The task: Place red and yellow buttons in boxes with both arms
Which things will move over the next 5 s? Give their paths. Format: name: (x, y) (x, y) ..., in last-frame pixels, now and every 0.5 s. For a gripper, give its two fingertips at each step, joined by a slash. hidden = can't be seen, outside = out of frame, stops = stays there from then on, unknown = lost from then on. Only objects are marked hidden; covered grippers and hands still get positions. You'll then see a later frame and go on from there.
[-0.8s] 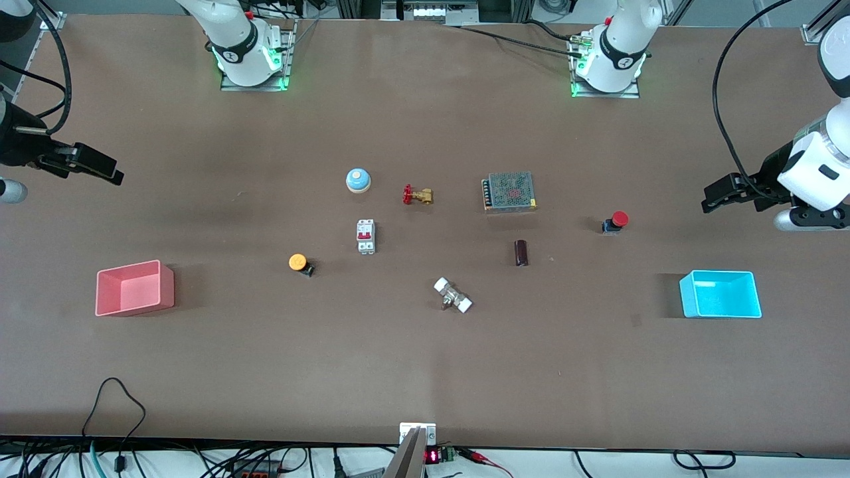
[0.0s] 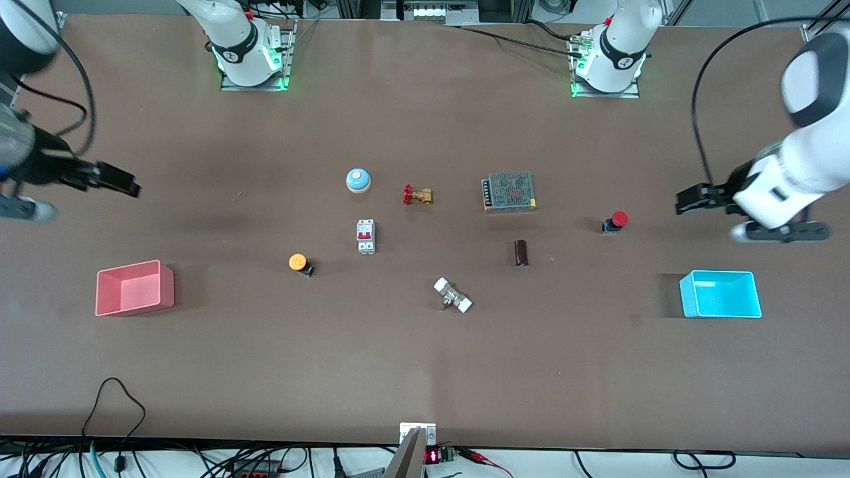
yellow button: (301, 264) (301, 264) (301, 264) (301, 264) (301, 264) (301, 264) (301, 264) (301, 264) (293, 265) (213, 257) (135, 264)
red button: (615, 222) (615, 222) (615, 222) (615, 222) (615, 222) (615, 222) (615, 222) (619, 221) (661, 229) (708, 252) (723, 276)
robot's left gripper: (677, 210)/(722, 210) (619, 227)/(658, 230) (606, 218)/(641, 219) (597, 219)/(631, 220) (596, 224)/(629, 224) (596, 223)/(626, 223) (600, 223)/(619, 224) (603, 223)/(617, 223) (657, 224)/(674, 223) (702, 253)/(720, 252) (715, 275)/(732, 276)
robot's right gripper: (93, 189)/(139, 194) (173, 235)/(214, 237) (243, 258)/(280, 267) (267, 269)/(302, 279) (276, 266)/(310, 276) (284, 261)/(317, 270) (287, 264)/(316, 272) (295, 267)/(310, 271) (295, 268)/(309, 272) (205, 262)/(221, 262) (117, 271)/(133, 267)

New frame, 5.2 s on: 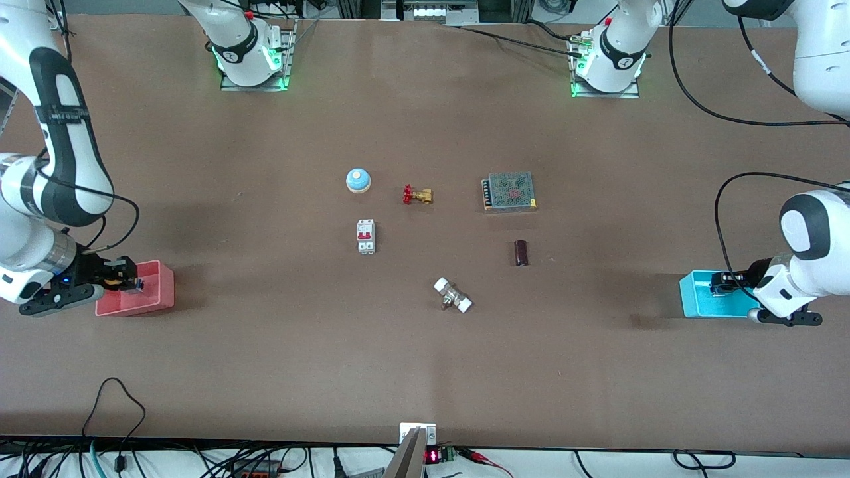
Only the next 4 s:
robot's left gripper: (713, 283)/(729, 284) (709, 287)/(725, 288) (699, 285)/(715, 286) (711, 292)/(746, 294) (734, 293)/(780, 297) (724, 256)/(773, 257) (723, 231)/(772, 230) (727, 220)/(776, 220) (721, 209)/(770, 207)
robot's right gripper: (121, 288)/(137, 284) (120, 296)/(135, 290) (119, 298)/(134, 292) (122, 298)/(139, 293) (120, 299)/(142, 291) (106, 301)/(143, 288) (71, 262)/(115, 251) (109, 211)/(160, 206) (101, 197)/(153, 193)

